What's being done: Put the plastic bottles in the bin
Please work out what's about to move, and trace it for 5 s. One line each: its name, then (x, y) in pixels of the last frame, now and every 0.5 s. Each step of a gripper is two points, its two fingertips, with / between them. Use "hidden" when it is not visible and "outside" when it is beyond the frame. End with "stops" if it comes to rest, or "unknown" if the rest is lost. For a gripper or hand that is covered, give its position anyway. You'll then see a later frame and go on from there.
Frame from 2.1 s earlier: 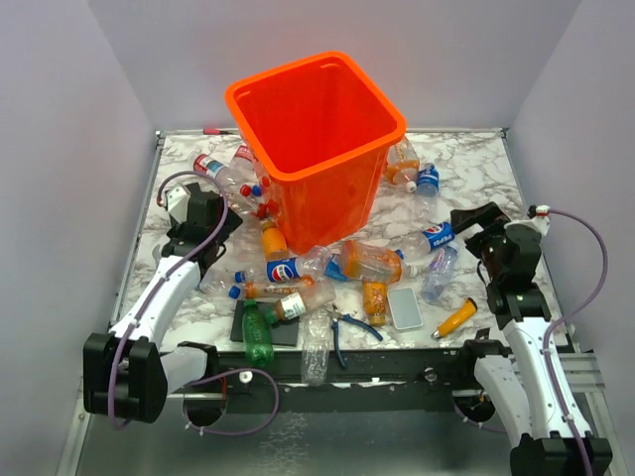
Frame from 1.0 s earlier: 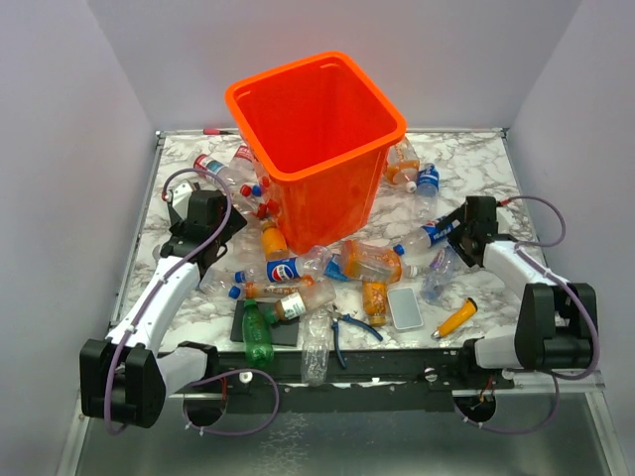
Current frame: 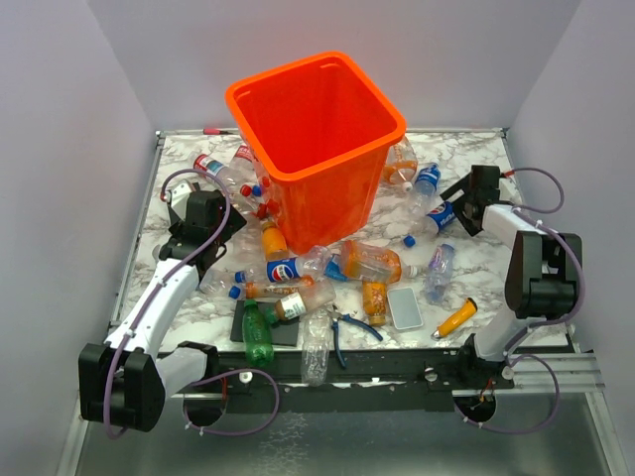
Pepsi bottle with blue cap: (440, 217) (455, 196) (471, 175) (483, 155) (470, 144) (457, 165) (452, 167) (370, 103) (299, 44) (287, 32) (314, 99)
robot's left gripper: (209, 237)/(236, 216) (205, 238)/(234, 216) (172, 203)/(201, 175) (149, 165)/(182, 134) (295, 119)/(317, 125) (411, 188)/(423, 217) (443, 201)/(450, 219) (420, 175)/(431, 191) (294, 81)/(319, 83) (280, 67)/(305, 67) (281, 86)/(325, 88)
robot's right gripper: (446, 199)/(465, 223) (444, 209)/(457, 224) (456, 195)/(465, 206) (495, 126)/(505, 138) (460, 129)/(463, 126) (450, 149)/(449, 140) (445, 149)/(442, 140) (453, 159)/(453, 138) (449, 176)/(462, 166) (440, 210)/(460, 221) (435, 220)/(457, 231)

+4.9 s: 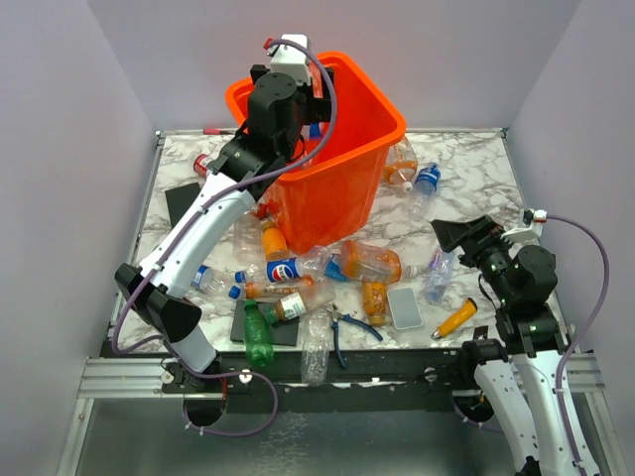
clear bluish bottle with white cap: (440, 273) (440, 273) (440, 273) (440, 273) (440, 273) (437, 265) (437, 219) (436, 217) (440, 210) stops
orange plastic bin: (316, 149) (316, 149) (316, 149) (316, 149) (316, 149) (316, 149) (327, 145) stops
robot's left gripper: (283, 85)/(326, 87) (242, 114)/(288, 113) (198, 222)/(233, 211) (213, 236)/(244, 224) (218, 236)/(250, 225) (223, 235)/(256, 226) (304, 182)/(327, 191) (382, 213)/(398, 239) (395, 203)/(410, 233) (432, 226)/(447, 260) (435, 233)/(443, 249)
robot's right gripper: (435, 220)/(456, 232) (436, 217)/(459, 235) (433, 240)/(456, 264) (432, 249)/(456, 271) (432, 252)/(456, 270) (439, 248)/(449, 255) (442, 188)/(450, 187) (433, 202)/(436, 195) (440, 195)/(438, 185) (445, 196)/(441, 184) (446, 203)/(438, 178)

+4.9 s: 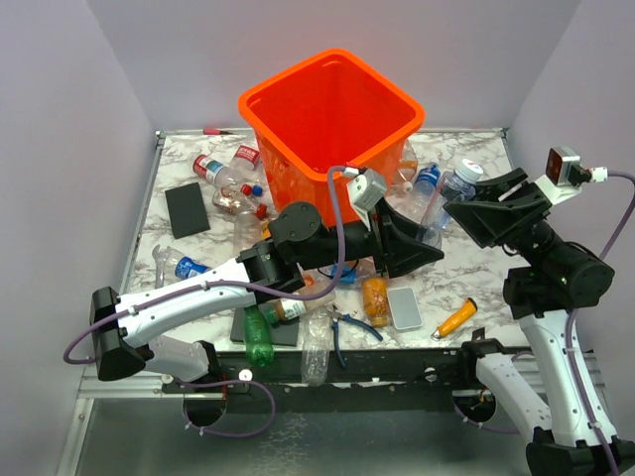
clear bluish bottle with white cap: (444, 208) (429, 201) (418, 208) (416, 207) (414, 203) (414, 186) (413, 89) (359, 89) hidden hidden hidden
robot's left gripper: (436, 234)/(443, 249) (420, 228)/(429, 245) (407, 234)/(416, 251) (405, 234)/(415, 251) (406, 229)/(417, 244) (359, 211)/(384, 246) (251, 198)/(284, 216) (181, 233)/(218, 220) (179, 243)/(215, 228) (191, 240)/(228, 230) (237, 234)/(278, 238)
robot's right gripper: (445, 198)/(440, 183) (460, 196)/(461, 159) (436, 151)/(441, 139) (430, 162)/(435, 148) (427, 162)/(429, 159) (430, 140)/(431, 136) (461, 32)/(464, 27) (333, 60)/(342, 56) (326, 85)/(361, 76) (426, 133)/(462, 137) (403, 256)/(432, 266)

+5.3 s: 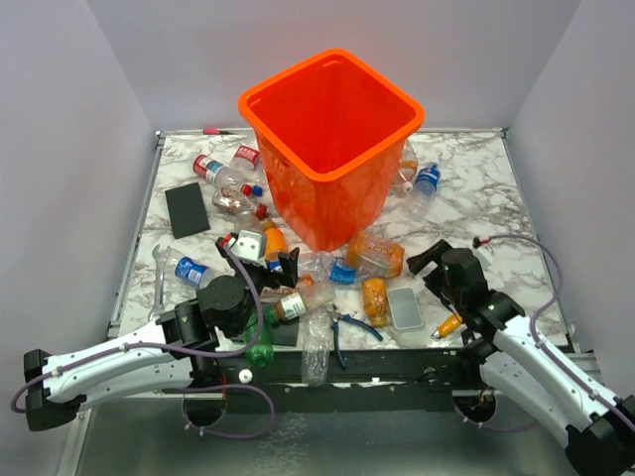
large orange-label bottle: (379, 257) (379, 257) (378, 256) (386, 243) (396, 240) (387, 280) (389, 289) (392, 285) (382, 232) (393, 222) (397, 226)
robot's left gripper: (257, 237)/(297, 247) (262, 238)/(301, 249) (263, 239)/(302, 250) (260, 238)/(300, 248) (261, 199)/(302, 215) (392, 238)/(410, 280) (396, 256)/(408, 298) (401, 277)/(404, 290) (385, 219)/(393, 233) (404, 213)/(411, 226) (389, 183)/(414, 221)
robot's right gripper: (410, 259)/(431, 280) (418, 257)/(423, 284) (411, 250)/(414, 271) (418, 244)/(420, 253) (431, 202)/(440, 204) (400, 241)/(403, 233) (407, 246)/(407, 233) (408, 253)/(407, 228) (422, 261)/(427, 221) (406, 237)/(406, 213) (403, 238)/(402, 222)

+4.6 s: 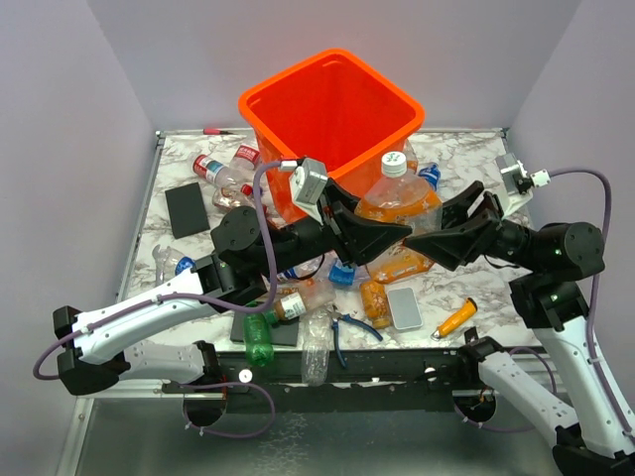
large orange-label bottle: (397, 223) (397, 227) (390, 228) (382, 219) (365, 191) (319, 110) (312, 135) (322, 176) (327, 185) stops
robot's left gripper: (404, 213)/(411, 225) (379, 168)/(407, 202) (382, 141)/(411, 163) (397, 162)/(413, 173) (365, 128)/(384, 138) (296, 40)/(321, 44) (297, 37)/(322, 41) (267, 28)/(320, 35) (278, 175)/(310, 203) (293, 233)/(315, 253) (292, 236)/(313, 255)
robot's right gripper: (405, 235)/(404, 217) (403, 238)/(401, 223) (400, 238)/(399, 223) (398, 238)/(398, 223) (411, 243)/(417, 206) (451, 238)/(478, 218) (447, 233)/(474, 234) (443, 227)/(472, 237) (395, 258)/(420, 264) (365, 294)/(391, 293) (361, 295)/(387, 294)

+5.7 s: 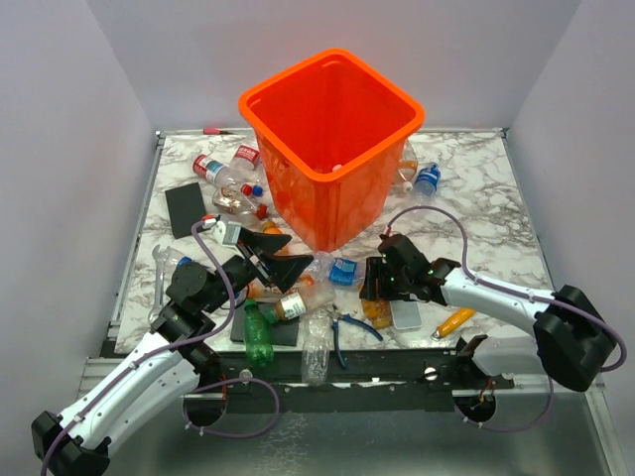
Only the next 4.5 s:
small orange juice bottle: (375, 302) (375, 280) (376, 257) (376, 237) (377, 238) (366, 234) (343, 234) (346, 271) (355, 288) (353, 283)
robot's left gripper: (291, 236)/(312, 254) (297, 223)/(316, 239) (353, 243)/(355, 270) (368, 257)/(371, 278) (367, 251)/(372, 275) (371, 259)/(374, 271) (327, 245)/(334, 264) (324, 257)/(325, 275) (337, 270)/(332, 285) (335, 262)/(329, 276)
robot's right gripper: (363, 295)/(382, 294) (378, 259)/(390, 254) (383, 237)/(383, 224) (379, 233)/(376, 218) (380, 236)/(376, 220) (374, 246)/(369, 222) (407, 256)/(413, 221) (378, 281)/(395, 259) (362, 284)/(379, 265) (357, 303)/(368, 291)

